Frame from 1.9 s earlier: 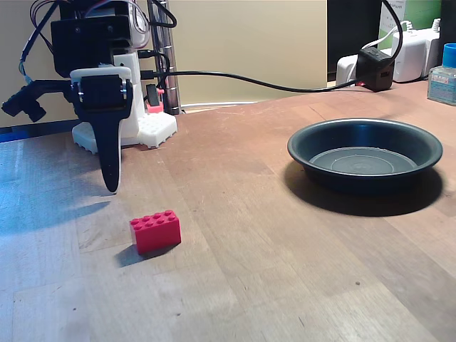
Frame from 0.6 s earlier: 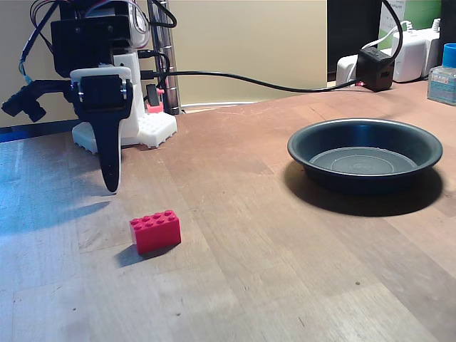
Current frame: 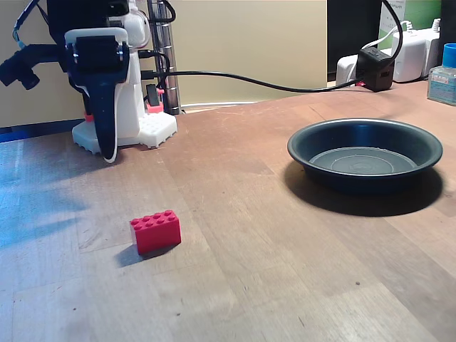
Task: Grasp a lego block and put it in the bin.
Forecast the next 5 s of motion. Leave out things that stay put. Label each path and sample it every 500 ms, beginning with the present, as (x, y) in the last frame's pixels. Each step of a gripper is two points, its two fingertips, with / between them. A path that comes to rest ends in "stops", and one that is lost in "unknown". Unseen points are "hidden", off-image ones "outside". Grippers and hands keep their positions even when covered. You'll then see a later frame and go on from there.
red lego block: (155, 232) (155, 232) (155, 232) (155, 232) (154, 231) (152, 228) (151, 226) (164, 206) (232, 138) (298, 115) (348, 119)
black and white robot gripper: (108, 157)/(110, 161) (121, 145)/(122, 145) (134, 158)/(131, 153) (147, 189)/(137, 178) (156, 215)/(140, 198) (159, 235)/(140, 214) (157, 245)/(140, 224) (167, 223)/(155, 208) (234, 153)/(223, 139) (299, 128)/(290, 117) (350, 133)/(340, 122)

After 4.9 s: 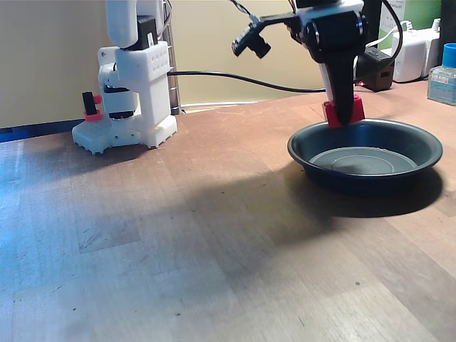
red lego block: (343, 111) (368, 152) (370, 156) stops
black and white robot gripper: (345, 124)/(335, 114) (368, 167)/(360, 154) (364, 169)/(354, 154) (317, 159)/(307, 147) (242, 143)/(232, 135) (167, 126)/(156, 123) (119, 153)/(110, 150) (112, 186)/(110, 186) (118, 190)/(122, 194) (120, 181)/(123, 185) (120, 182)/(122, 186)

